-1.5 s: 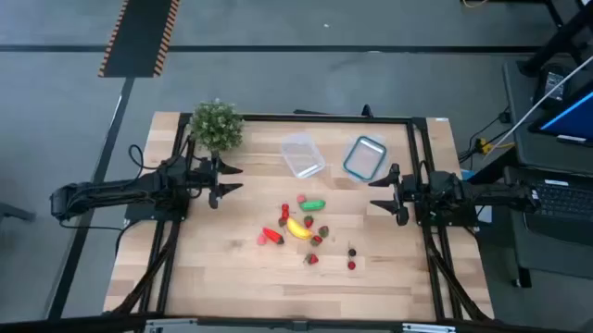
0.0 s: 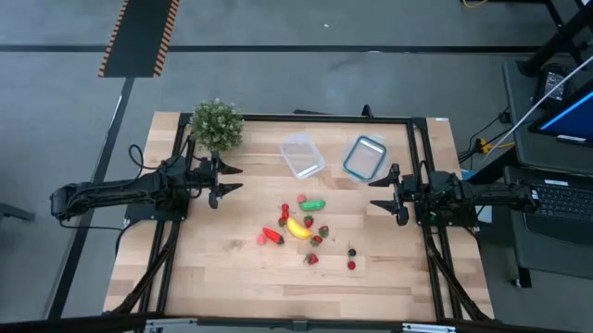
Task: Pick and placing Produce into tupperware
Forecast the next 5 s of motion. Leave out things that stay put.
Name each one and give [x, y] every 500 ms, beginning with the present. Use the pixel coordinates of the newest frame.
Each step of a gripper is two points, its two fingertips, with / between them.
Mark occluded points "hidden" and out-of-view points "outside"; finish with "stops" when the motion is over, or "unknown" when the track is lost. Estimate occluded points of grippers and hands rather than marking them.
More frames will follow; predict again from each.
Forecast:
robot's left gripper: [243, 172]/[243, 185] [243, 172]/[243, 185] [243, 172]/[243, 185] [243, 172]/[243, 185] [243, 170]/[243, 183] [243, 172]/[243, 184] [244, 178]/[242, 190] [246, 179]/[245, 192] [260, 187]/[257, 201] [262, 188]/[261, 202] [263, 194]/[261, 208]
robot's right gripper: [370, 201]/[369, 185] [370, 201]/[369, 185] [371, 201]/[369, 185] [371, 201]/[369, 185] [372, 199]/[370, 183] [373, 198]/[370, 182] [373, 197]/[371, 181] [371, 192]/[371, 176] [357, 198]/[355, 184] [356, 204]/[356, 193] [352, 220]/[353, 212]

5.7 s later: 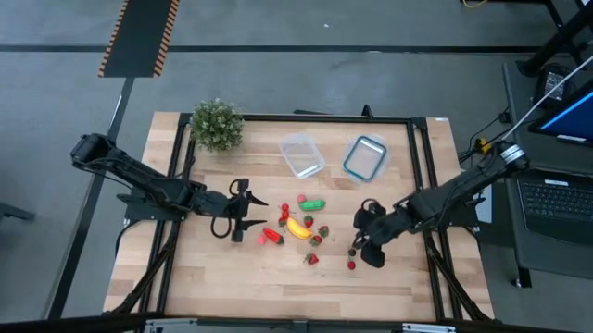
robot's right gripper: [356, 247]/[357, 239] [356, 256]/[357, 247] [354, 260]/[356, 250] [353, 259]/[355, 250] [352, 258]/[354, 249] [352, 259]/[354, 250] [348, 261]/[351, 252] [351, 258]/[352, 252] [349, 255]/[351, 249] [342, 250]/[344, 244] [343, 245]/[345, 237]

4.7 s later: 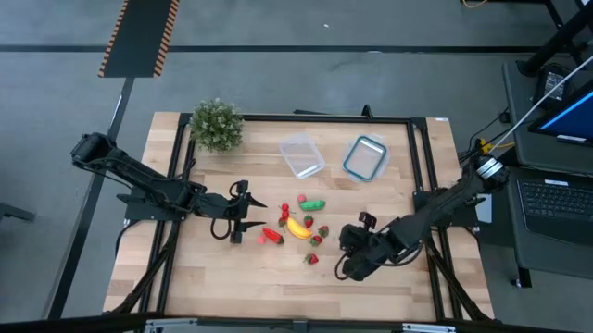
dark cherry: hidden [344, 246] [344, 249] [344, 253] [345, 247] [338, 231] [328, 213] [318, 196] [311, 173] [311, 163] hidden
robot's left gripper: [267, 208]/[266, 222] [267, 208]/[266, 222] [267, 208]/[266, 222] [267, 208]/[266, 222] [267, 208]/[266, 222] [267, 202]/[267, 216] [267, 202]/[267, 216] [265, 198]/[266, 212] [266, 193]/[267, 207] stops
robot's right gripper: [342, 247]/[344, 240] [342, 247]/[344, 240] [336, 252]/[338, 245] [341, 257]/[340, 250] [344, 255]/[344, 248] [344, 229]/[346, 222] [330, 216]/[332, 210] [315, 200]/[316, 194] [308, 174]/[310, 169] [310, 164]/[312, 159] [306, 166]/[308, 161]

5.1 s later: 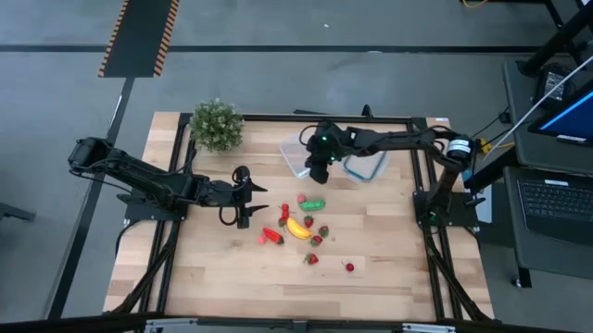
robot's left gripper: [268, 192]/[269, 205] [268, 192]/[268, 205] [268, 192]/[268, 205] [268, 192]/[268, 205] [267, 189]/[268, 203] [266, 188]/[266, 202] [266, 189]/[266, 203] [267, 191]/[267, 206] [266, 193]/[265, 207] [269, 203]/[267, 217] [274, 223]/[270, 237]
robot's right gripper: [307, 167]/[308, 162] [309, 172]/[310, 167] [308, 172]/[310, 166] [306, 167]/[307, 162] [308, 173]/[310, 168] [305, 188]/[305, 180] [325, 199]/[324, 192] [342, 216]/[339, 208] stops

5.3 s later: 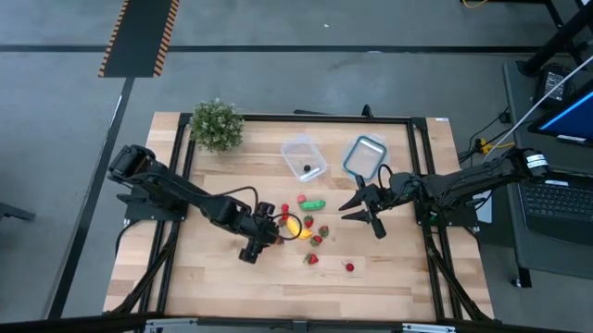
red chili pepper: [273, 236] hidden hidden hidden hidden [275, 232] [271, 229] [266, 226] [263, 221] [264, 209] [266, 200]
robot's left gripper: [274, 231]/[270, 245] [274, 229]/[270, 242] [274, 229]/[271, 242] [273, 231]/[270, 242] [272, 236]/[271, 240] [273, 230]/[272, 235] [266, 217]/[266, 221] [268, 218]/[267, 223] [268, 220]/[267, 225] [270, 205]/[270, 210] [270, 201]/[270, 205]

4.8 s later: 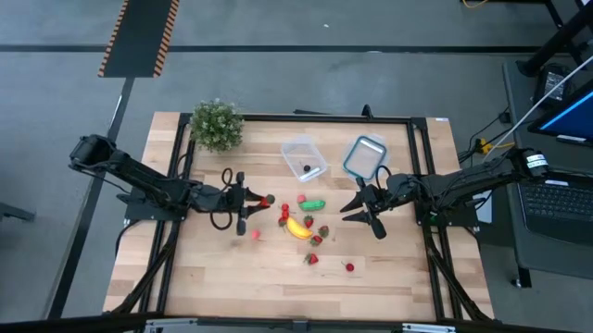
red chili pepper: [265, 202] [267, 198] [275, 185] [289, 170] [300, 159] [302, 155] [301, 152] [303, 152] [306, 153] stops
robot's left gripper: [270, 201]/[270, 205] [270, 199]/[271, 203] [279, 185]/[279, 189] [292, 169]/[293, 173] [301, 160]/[302, 164] [301, 153]/[302, 157] [300, 154]/[301, 157] [299, 152]/[301, 158] [297, 155]/[298, 159] [298, 181]/[298, 183] [291, 202]/[291, 202]

